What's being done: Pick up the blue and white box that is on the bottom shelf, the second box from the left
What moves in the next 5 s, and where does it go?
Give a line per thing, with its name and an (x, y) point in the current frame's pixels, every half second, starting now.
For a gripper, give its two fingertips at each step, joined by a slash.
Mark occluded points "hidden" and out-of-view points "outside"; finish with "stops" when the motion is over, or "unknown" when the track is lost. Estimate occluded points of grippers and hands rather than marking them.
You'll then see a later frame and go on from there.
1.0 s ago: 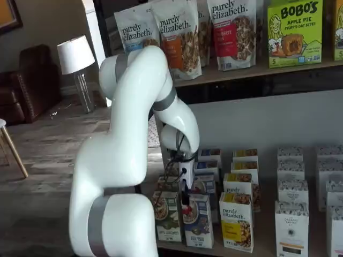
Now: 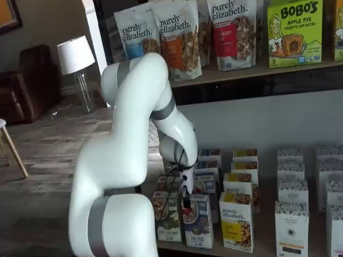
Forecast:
gripper: (187, 206)/(191, 188) (190, 206)/(193, 189) (194, 209)/(197, 192) (195, 210)/(198, 195) (195, 210)/(199, 195) (196, 210)/(199, 195) (195, 210)/(198, 195) (195, 210)/(198, 197) (195, 209)/(197, 199) stops

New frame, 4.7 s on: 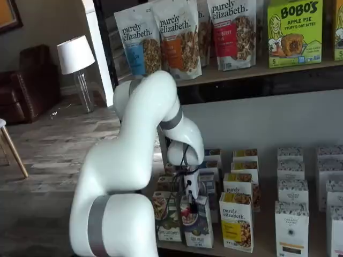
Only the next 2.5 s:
blue and white Flax Plus box: (197, 222) (195, 223) (193, 223) (189, 225) (185, 223) (177, 212)
gripper: (194, 209)/(196, 199) (192, 208)/(194, 199) (189, 209)/(192, 200) (186, 210)/(188, 201) (179, 209)/(182, 199) (173, 198)/(176, 188)

